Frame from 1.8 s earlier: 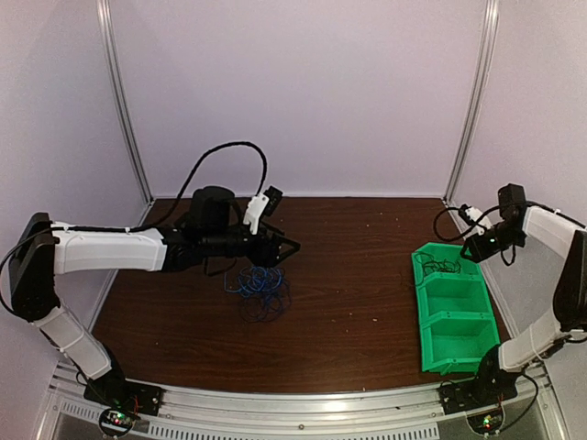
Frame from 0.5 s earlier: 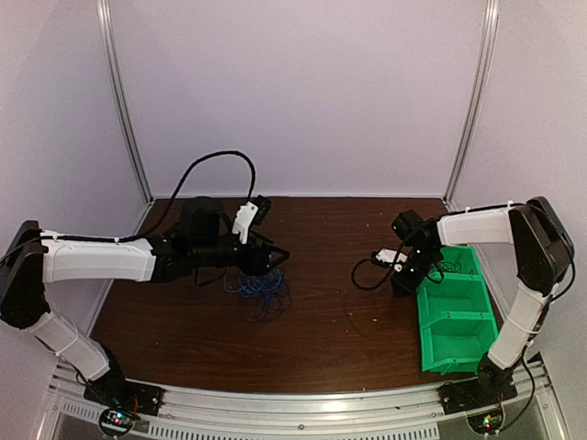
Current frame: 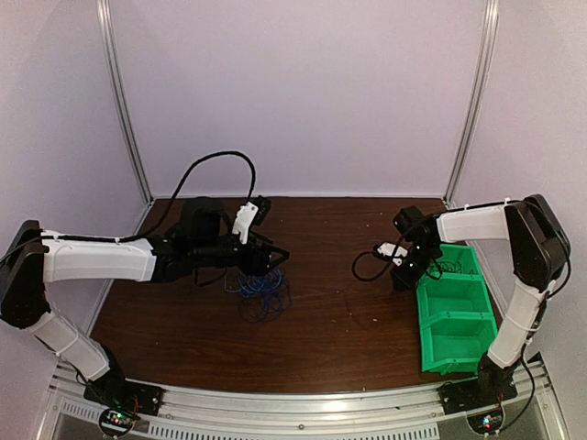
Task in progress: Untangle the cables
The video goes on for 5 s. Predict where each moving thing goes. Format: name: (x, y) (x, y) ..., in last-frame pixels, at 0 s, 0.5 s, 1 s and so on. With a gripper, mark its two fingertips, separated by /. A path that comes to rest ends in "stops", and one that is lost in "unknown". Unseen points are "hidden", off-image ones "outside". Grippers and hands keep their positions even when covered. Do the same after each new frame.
left gripper: (289, 255)/(273, 242) (291, 260)/(275, 247) (293, 256)/(277, 243) (293, 254)/(278, 242) (294, 257)/(279, 245) (295, 261)/(280, 249) (295, 261)/(280, 249) (295, 262)/(280, 250) (293, 262)/(279, 252) (293, 265)/(278, 254) (293, 267)/(279, 257)
right gripper: (396, 291)/(393, 284) (398, 284)/(396, 281) (400, 281)/(398, 279) (419, 250)/(418, 248) (426, 255)/(424, 250) (421, 283)/(418, 275) (410, 278)/(407, 270) (398, 275)/(395, 267) (390, 279)/(386, 272) (389, 274)/(387, 270) (409, 259)/(408, 256)

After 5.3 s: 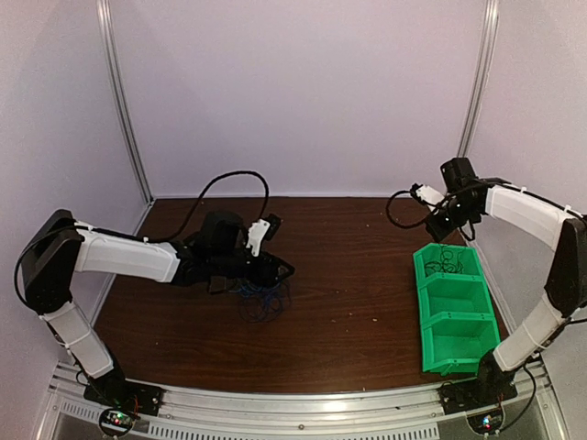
right gripper: (436, 241)/(434, 239) (446, 273)/(444, 269) (439, 270)/(437, 263) (435, 257)/(433, 252) (431, 244)/(429, 240) (434, 244)/(432, 241) (439, 242)/(437, 239) (456, 239)/(455, 236) (461, 260)/(459, 256) (458, 274)/(454, 270) (445, 263)/(444, 254)

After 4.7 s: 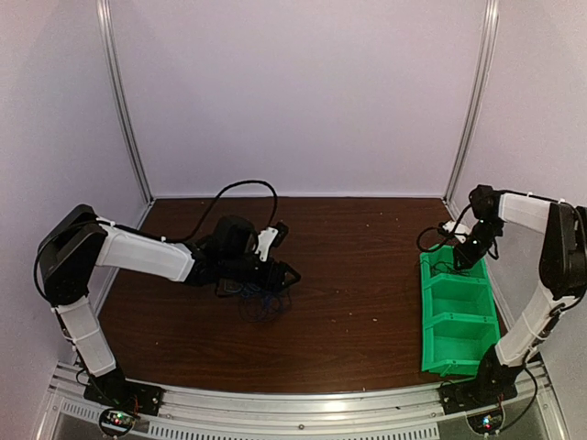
left gripper: (301, 278)/(285, 265) (302, 279)/(286, 267) (302, 280)/(286, 268) (301, 281)/(287, 269) (301, 282)/(287, 269) (302, 287)/(288, 274) (302, 288)/(288, 275) (297, 272)/(283, 261) (251, 258)/(243, 247) (249, 270)/(244, 262) (248, 280)/(250, 272)
right gripper: (457, 270)/(454, 261) (435, 257)/(435, 248) (422, 271)/(419, 260) (422, 266)/(420, 259) (424, 256)/(422, 253) (450, 254)/(449, 252) (453, 271)/(450, 268) (453, 261)/(450, 252) (407, 248)/(412, 237) (325, 264)/(330, 253) (317, 278)/(321, 266)

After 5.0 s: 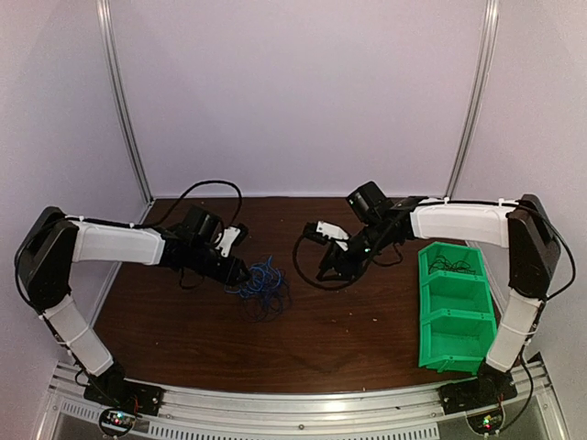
thin black cable: (258, 288) (258, 288) (256, 285) (257, 258) (252, 212) (238, 182) (224, 152) (222, 140) (225, 137) (227, 133) (226, 132)
light blue cable: (258, 281) (258, 281) (259, 281) (259, 273) (258, 253) (257, 256) (256, 259) (254, 261) (251, 264) (248, 267) (249, 269)
dark blue cable: (265, 301) (265, 301) (265, 301) (266, 300) (267, 297) (267, 296) (267, 295) (266, 293) (265, 291) stops
left gripper: (248, 280)/(250, 273) (247, 282)/(251, 276) (244, 281)/(246, 278) (248, 233)/(248, 232) (242, 177)/(242, 175) (223, 135)/(223, 133) (204, 93)/(204, 90) (200, 78)/(200, 75) (202, 75)/(202, 72) (204, 72)/(204, 69) (202, 69)/(202, 66)
right gripper: (316, 279)/(321, 267) (317, 281)/(322, 269) (317, 281)/(322, 269) (317, 278)/(320, 267) (301, 248)/(306, 232) (283, 256)/(287, 245) (265, 264)/(268, 257) (262, 262)/(265, 253) (264, 255)/(268, 242) (267, 248)/(271, 230) (258, 252)/(262, 232)

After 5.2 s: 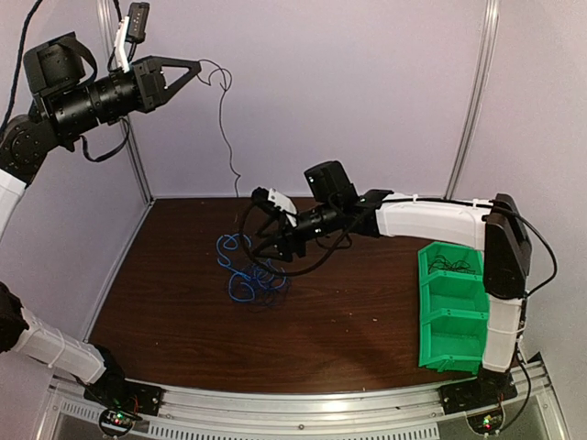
thin black cable: (226, 131) (227, 133) (203, 91) (204, 90) (259, 181) (286, 211) (309, 233) (314, 237) (313, 234) (312, 234) (372, 226)
light blue cable: (249, 270) (250, 271) (255, 277) (264, 284) (275, 290) stops
left gripper: (201, 68)/(201, 65) (202, 71)/(202, 68) (191, 40)/(191, 37) (200, 49)/(200, 47) (249, 143)/(249, 140) (278, 175)/(278, 173) (299, 198)/(299, 196) (304, 202)/(304, 199) (305, 201)/(305, 198) (305, 201)/(305, 198) (301, 213)/(293, 205)
right gripper: (252, 254)/(257, 234) (239, 252)/(245, 238) (255, 269)/(259, 262) (284, 275)/(287, 267) (318, 250)/(323, 231) (338, 202)/(344, 185) (328, 196)/(332, 179) (322, 201)/(325, 188) (320, 203)/(321, 196) (317, 204)/(317, 202) (380, 204)/(380, 202)

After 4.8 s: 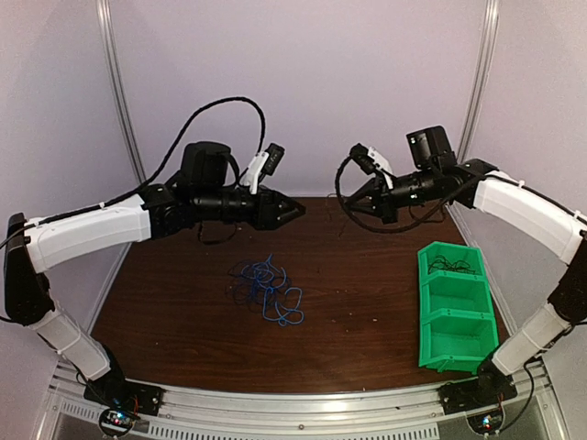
thin black cable: (335, 227) (415, 225) (454, 234) (461, 248) (457, 256) (452, 263) stops
left gripper: (305, 211)/(298, 203) (297, 215)/(288, 207) (285, 230)/(277, 221) (280, 239)/(272, 231) (280, 239)/(272, 231) (280, 239)/(272, 231) (279, 239)/(272, 231) (273, 255)/(269, 247) (265, 279)/(268, 270) (262, 283)/(257, 273) (262, 280)/(257, 270)
right gripper: (344, 204)/(344, 203) (421, 204)/(421, 202) (462, 212)/(462, 210) (471, 224)/(471, 221) (466, 244)/(467, 240) (460, 263)/(462, 259) (460, 262)/(463, 255) (416, 258)/(419, 250) (348, 262)/(353, 253) (300, 291)/(303, 282) (293, 299)/(292, 291)

